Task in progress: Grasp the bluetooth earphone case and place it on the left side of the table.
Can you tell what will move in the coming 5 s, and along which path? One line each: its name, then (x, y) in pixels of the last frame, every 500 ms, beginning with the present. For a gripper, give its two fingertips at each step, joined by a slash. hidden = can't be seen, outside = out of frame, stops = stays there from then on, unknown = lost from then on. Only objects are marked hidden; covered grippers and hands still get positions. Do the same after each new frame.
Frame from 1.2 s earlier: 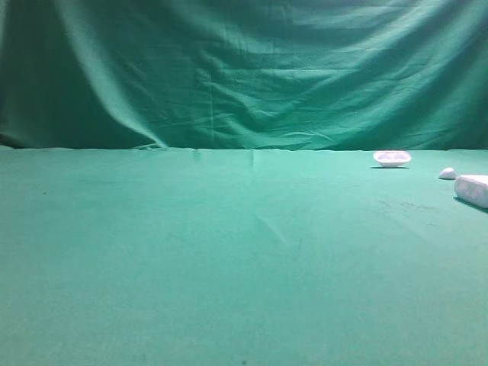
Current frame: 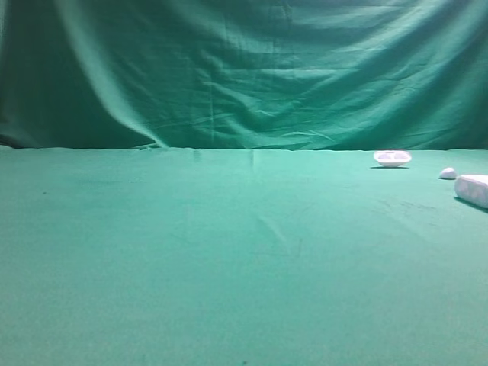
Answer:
white earphone case: (474, 191) (474, 191) (474, 191) (474, 191) (474, 191) (474, 191) (357, 163) (211, 129) (65, 95) (40, 133) (15, 171)
black robot gripper: outside outside outside outside outside (454, 204)/(486, 201) (335, 175)/(375, 175) (186, 138)/(233, 142) (37, 101)/(91, 110) (21, 86)/(76, 96) (6, 71)/(61, 82)

